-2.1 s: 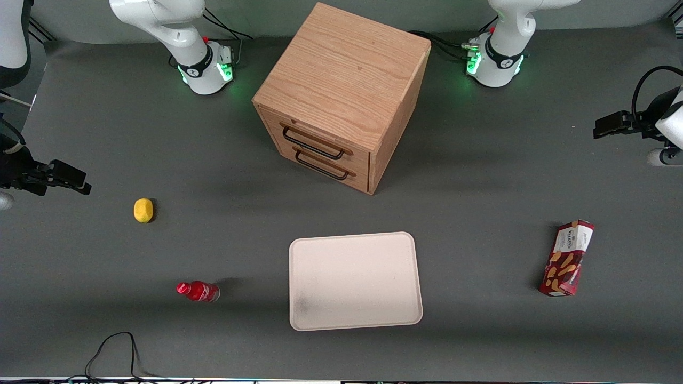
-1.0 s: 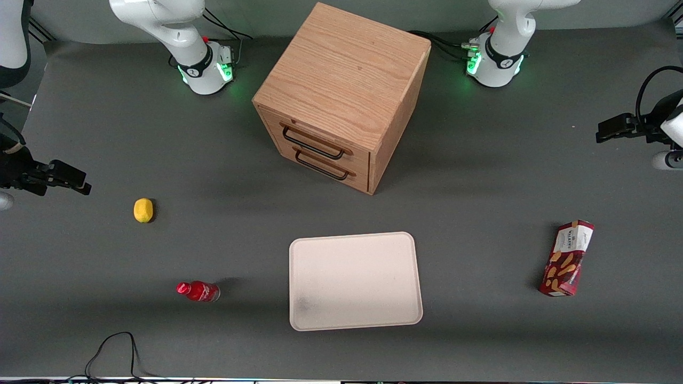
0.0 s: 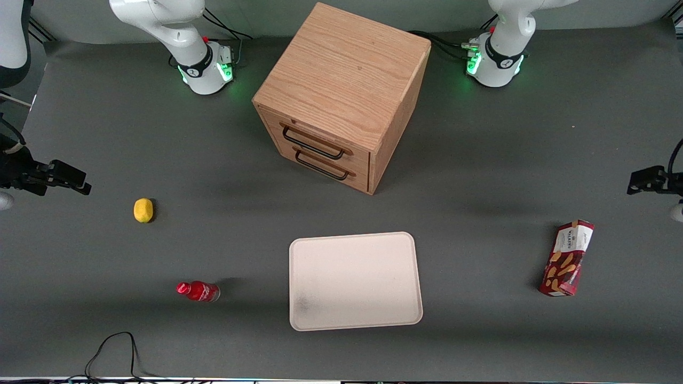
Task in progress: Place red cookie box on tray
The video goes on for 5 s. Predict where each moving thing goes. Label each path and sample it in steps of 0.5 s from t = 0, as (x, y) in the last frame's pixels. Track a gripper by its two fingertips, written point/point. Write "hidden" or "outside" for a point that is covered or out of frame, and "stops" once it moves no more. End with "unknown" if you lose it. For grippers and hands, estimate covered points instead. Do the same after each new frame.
red cookie box: (567, 258) (567, 258) (567, 258) (567, 258) (567, 258) (567, 258) (567, 258) (574, 249) (586, 236) (603, 216) (619, 185)
gripper: (630, 191)/(678, 206) (624, 202)/(668, 218) (587, 232)/(624, 246) (573, 244)/(606, 258) (562, 247)/(593, 260) (560, 249)/(591, 262) (565, 253)/(582, 260) (572, 256)/(573, 257) (579, 249)/(581, 250) (609, 212)/(610, 213) (650, 167)/(652, 168)

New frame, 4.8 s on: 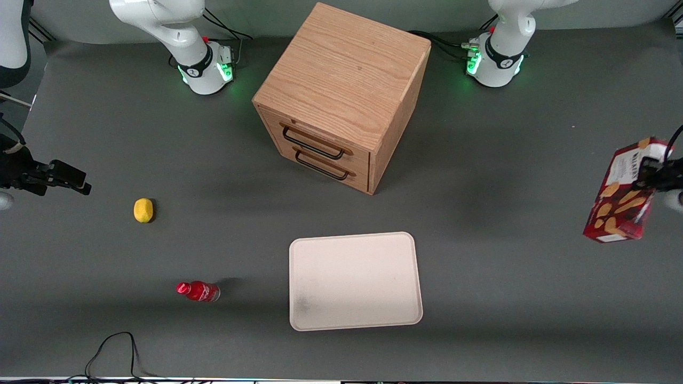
red cookie box: (626, 190) (608, 177) (562, 175) (468, 226) (432, 258) (414, 275) (409, 277) stops
gripper: (639, 181)/(641, 182) (640, 164)/(642, 165) (565, 170)/(567, 171) (465, 227)/(466, 227) (428, 263)/(429, 262) (415, 272)/(417, 271) (409, 275)/(410, 274) (404, 276)/(412, 275) (394, 277)/(424, 274) (402, 270)/(435, 266) (424, 240)/(461, 237)

